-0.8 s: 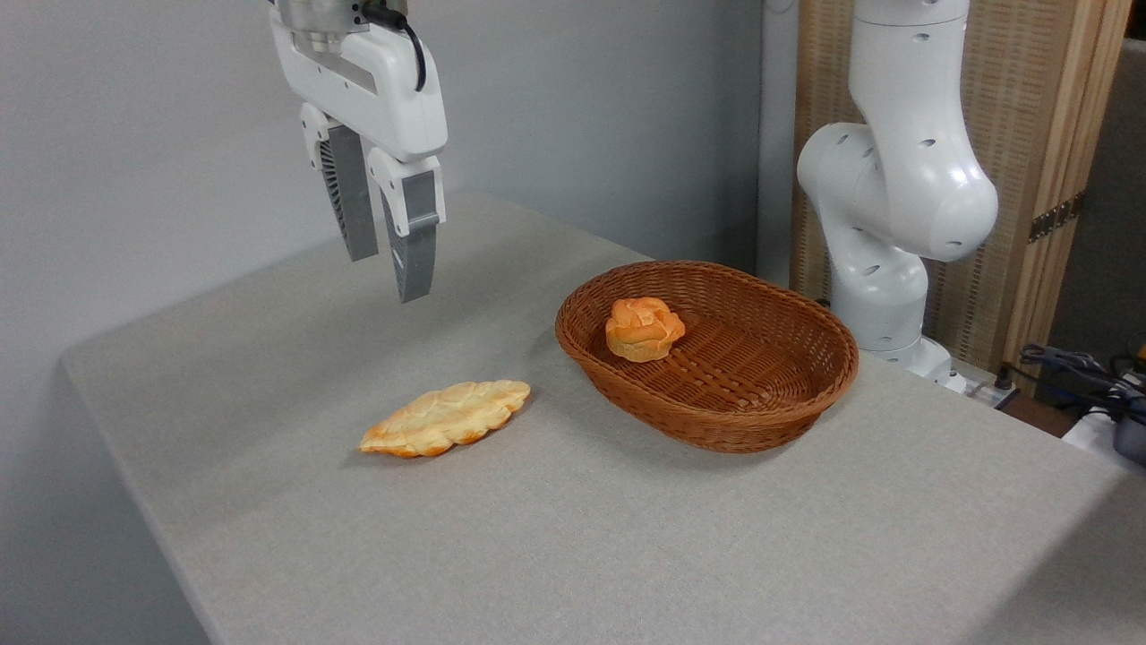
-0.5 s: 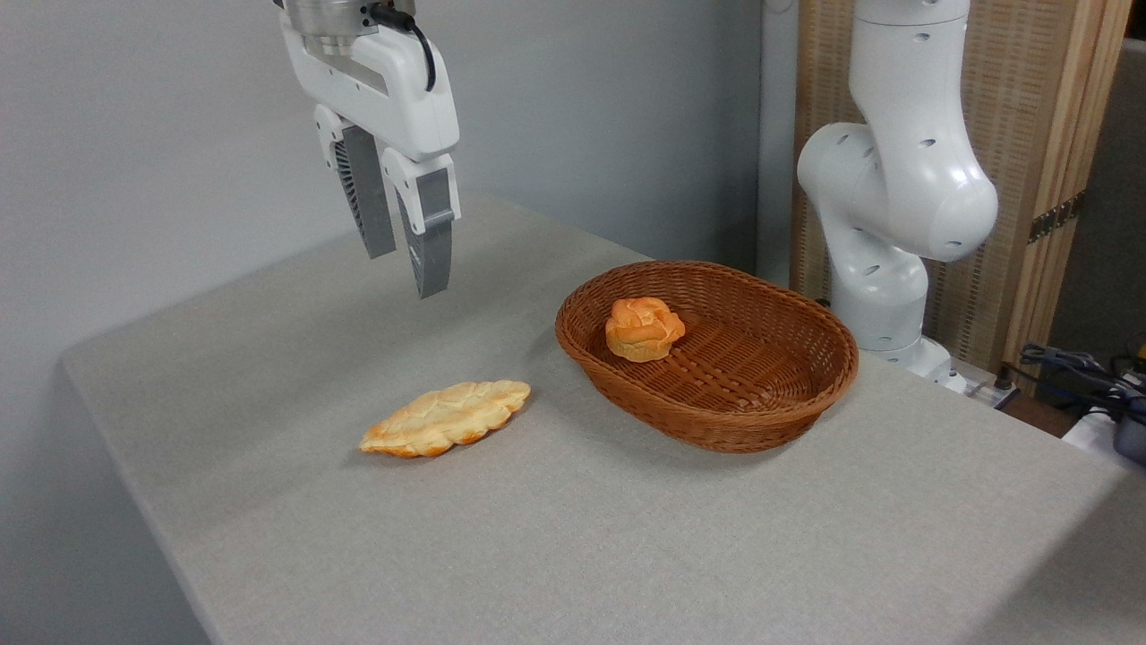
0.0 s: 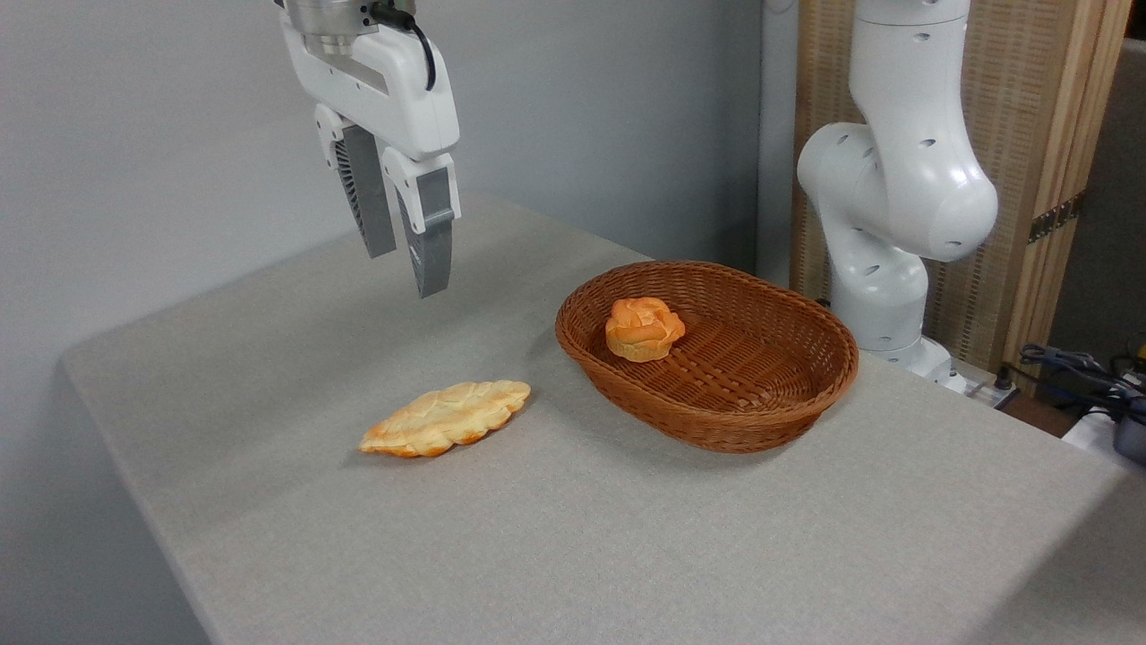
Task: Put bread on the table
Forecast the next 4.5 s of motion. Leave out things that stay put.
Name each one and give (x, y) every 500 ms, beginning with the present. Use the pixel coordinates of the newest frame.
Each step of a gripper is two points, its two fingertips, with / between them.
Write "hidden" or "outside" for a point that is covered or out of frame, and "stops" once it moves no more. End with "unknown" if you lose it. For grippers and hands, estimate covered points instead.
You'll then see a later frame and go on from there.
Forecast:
round orange bread roll: (643, 330) (643, 330) (643, 330) (643, 330) (643, 330) (644, 330) (644, 331) (610, 351) (551, 384) (505, 410)
robot gripper: (433, 294)/(381, 253) (433, 292)/(381, 253) (457, 285)/(405, 247) (555, 307)/(521, 272) (654, 330)/(638, 297) (648, 335)/(634, 306) (642, 340)/(630, 314) (606, 361)/(593, 335) (550, 391)/(534, 364) (505, 416)/(487, 387)

